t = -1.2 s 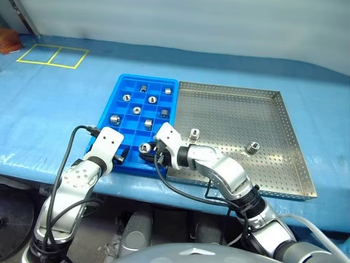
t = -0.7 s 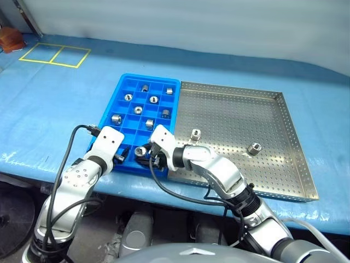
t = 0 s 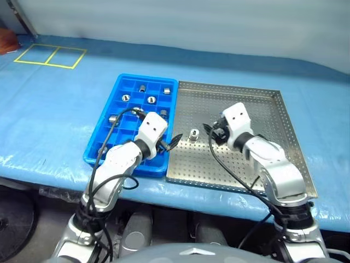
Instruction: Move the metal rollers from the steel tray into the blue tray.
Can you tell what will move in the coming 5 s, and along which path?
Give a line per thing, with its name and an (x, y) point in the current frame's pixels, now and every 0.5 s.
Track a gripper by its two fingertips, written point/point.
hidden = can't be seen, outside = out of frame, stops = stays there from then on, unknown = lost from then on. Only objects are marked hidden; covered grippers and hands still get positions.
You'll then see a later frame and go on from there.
metal roller: hidden hidden hidden (126, 162) hidden hidden hidden (138, 157) hidden hidden hidden
metal roller: (194, 135) hidden hidden (183, 134) (186, 118) hidden hidden hidden hidden (109, 145) (109, 145)
metal roller: hidden (238, 144) (237, 144) hidden hidden hidden hidden (251, 146) (242, 142) (237, 139) (235, 136)
left gripper: (161, 123)/(183, 134) (178, 125)/(197, 138) (177, 129)/(190, 135) (178, 130)/(190, 138) (183, 114)/(197, 120) (154, 117)/(175, 122) (125, 124)/(151, 128) (120, 126)/(154, 129) (161, 127)/(186, 140) (186, 129)/(205, 148) (185, 130)/(202, 149)
right gripper: (203, 124)/(218, 120) (219, 131)/(232, 129) (219, 130)/(232, 129) (215, 130)/(228, 128) (207, 134)/(222, 131) (198, 136)/(213, 129) (189, 136)/(204, 127) (188, 137)/(202, 125) (211, 137)/(221, 125) (225, 137)/(233, 126) (226, 136)/(232, 127)

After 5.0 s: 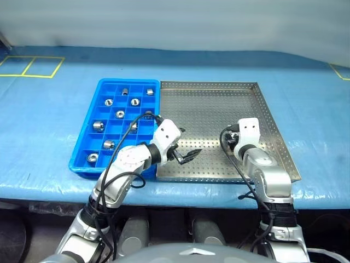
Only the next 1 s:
metal roller: (235, 136) (176, 126) (159, 130)
left gripper: (185, 130)/(202, 149) (111, 130)/(145, 136) (107, 134)/(142, 139)
right gripper: (226, 136)/(232, 127) (165, 127)/(174, 118) (149, 133)/(158, 124)

